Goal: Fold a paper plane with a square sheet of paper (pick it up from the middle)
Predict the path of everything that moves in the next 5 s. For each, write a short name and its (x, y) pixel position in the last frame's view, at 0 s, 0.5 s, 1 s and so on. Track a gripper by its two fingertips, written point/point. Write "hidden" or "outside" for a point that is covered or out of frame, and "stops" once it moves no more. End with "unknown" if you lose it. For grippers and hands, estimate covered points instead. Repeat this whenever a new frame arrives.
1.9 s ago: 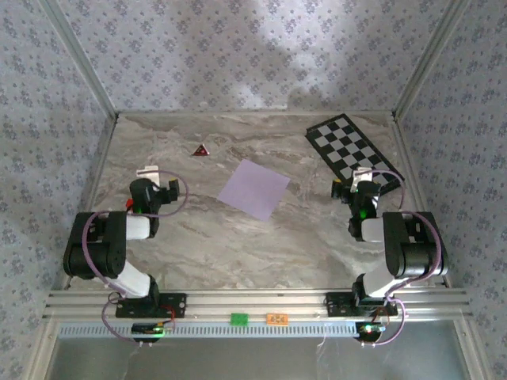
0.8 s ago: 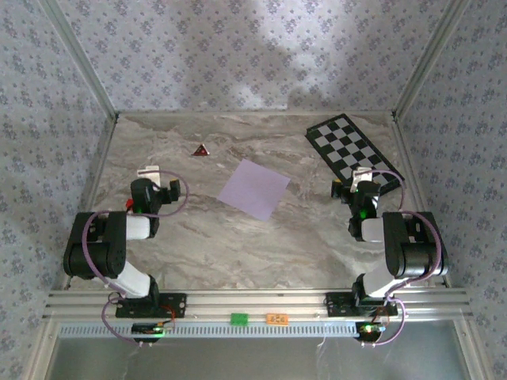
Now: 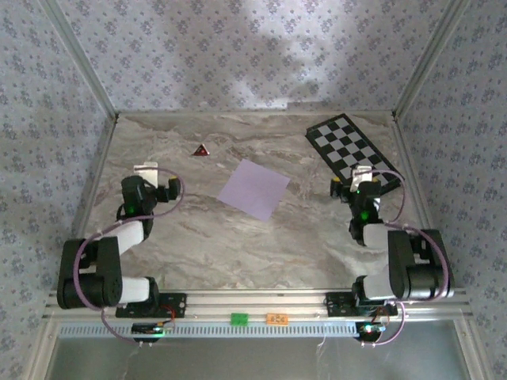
purple paper sheet: (254, 189) (254, 189) (254, 189) (254, 191) (254, 200) (255, 214) (255, 210) (254, 210) (253, 213) stops
robot's left gripper: (146, 177)/(173, 177) (121, 186)/(146, 171) (129, 200)/(150, 180) (143, 202)/(162, 184) (147, 206)/(165, 187) (159, 208)/(174, 190) (164, 209)/(178, 192) (167, 210)/(181, 193) (182, 213)/(200, 199) (212, 203)/(237, 196) (235, 208)/(263, 207)
robot's right gripper: (339, 179)/(367, 180) (317, 157)/(337, 164) (241, 179)/(265, 181) (238, 193)/(263, 196) (241, 212)/(265, 212) (250, 228)/(274, 223) (247, 211)/(271, 217) (241, 212)/(264, 215) (243, 222)/(266, 219) (309, 200)/(331, 212) (313, 204)/(335, 217)

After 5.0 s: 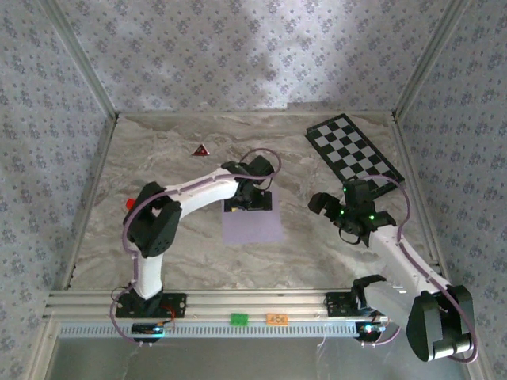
purple paper sheet: (252, 216) (252, 216) (252, 216) (252, 216) (253, 214) (253, 209) (253, 204) (256, 209) (264, 215) (262, 217) (256, 219)
robot's left gripper: (235, 208)/(263, 207) (236, 211)/(263, 211) (238, 211)/(264, 211) (237, 214)/(264, 213) (240, 213)/(262, 213) (238, 214)/(253, 214) (238, 204)/(252, 203) (243, 210)/(253, 205) (250, 214)/(259, 209) (248, 218)/(259, 214) (234, 212)/(251, 208)
robot's right gripper: (314, 204)/(335, 217) (314, 207)/(336, 221) (314, 211)/(336, 225) (314, 212)/(336, 226) (314, 212)/(336, 226) (313, 212)/(335, 227) (314, 212)/(335, 228) (317, 200)/(332, 216) (297, 209)/(312, 219) (278, 217)/(287, 219) (270, 219)/(276, 220)

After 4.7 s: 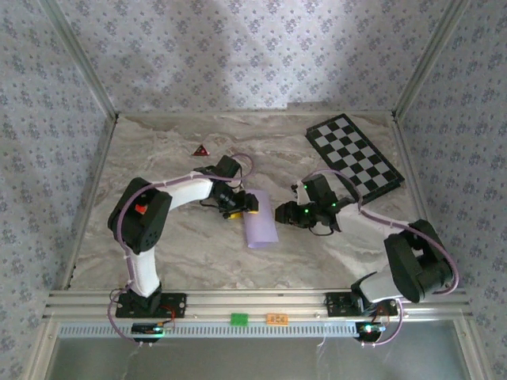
purple paper sheet: (259, 218) (255, 219) (252, 220) (251, 220) (245, 226) (246, 226) stops
robot's left gripper: (241, 216)/(255, 212) (232, 213)/(248, 209) (229, 217)/(245, 215) (228, 216)/(247, 213) (213, 213)/(236, 207) (222, 223)/(238, 219) (231, 222)/(244, 220) (230, 226)/(241, 225) stops
robot's right gripper: (275, 218)/(284, 220) (264, 221)/(268, 221) (259, 223)/(261, 223) (258, 225)/(258, 225) (253, 234)/(254, 235) (253, 235)/(254, 235) (253, 235)/(254, 235) (253, 234)/(256, 235) (281, 221)/(285, 223) (284, 225)/(288, 227) (284, 225)/(288, 227)

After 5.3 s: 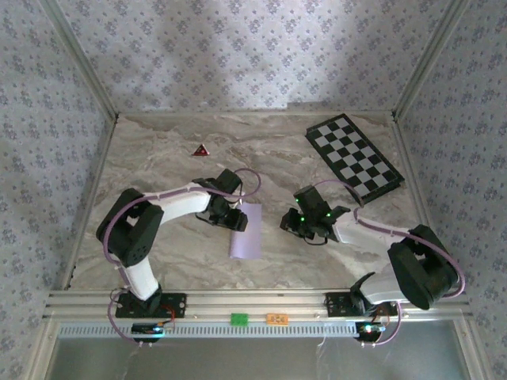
robot's right gripper: (283, 225)/(287, 228) (282, 228)/(286, 230) (281, 228)/(286, 230) (280, 229)/(285, 231) (279, 228)/(284, 230) (278, 230)/(282, 232) (277, 230)/(282, 231) (270, 229)/(274, 230) (259, 227)/(259, 228) (252, 228)/(253, 228) (255, 229)/(255, 229)

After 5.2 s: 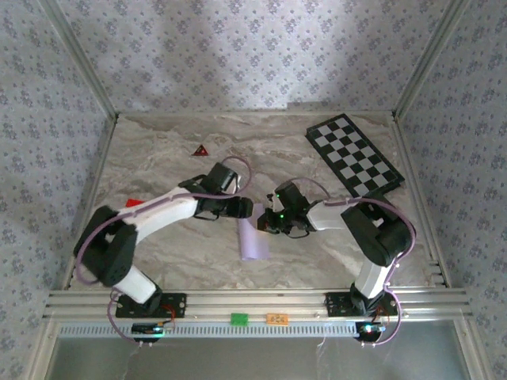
purple paper sheet: (253, 232) (260, 234) stops
robot's left gripper: (232, 210)/(248, 211) (221, 208)/(228, 206) (238, 209)/(238, 209) (246, 206)/(246, 206) (256, 218)/(256, 218) (258, 218)/(258, 218) (254, 226)/(254, 225) (246, 231)/(247, 231) (247, 223)/(248, 223) (244, 220)/(244, 220) (246, 218)/(247, 218)
robot's right gripper: (258, 228)/(259, 229) (266, 231)/(266, 231) stops

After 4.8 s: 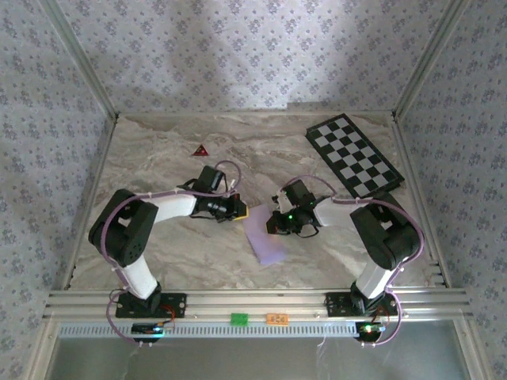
robot's left gripper: (247, 215)/(248, 215) (241, 214)/(241, 214) (238, 208)/(239, 207) (249, 222)/(249, 222) (244, 219)/(245, 219) (242, 215)/(242, 214) (237, 207)/(237, 207) (237, 202)/(238, 202) (249, 224)/(249, 224) (245, 229)/(245, 229) (245, 220)/(245, 220)

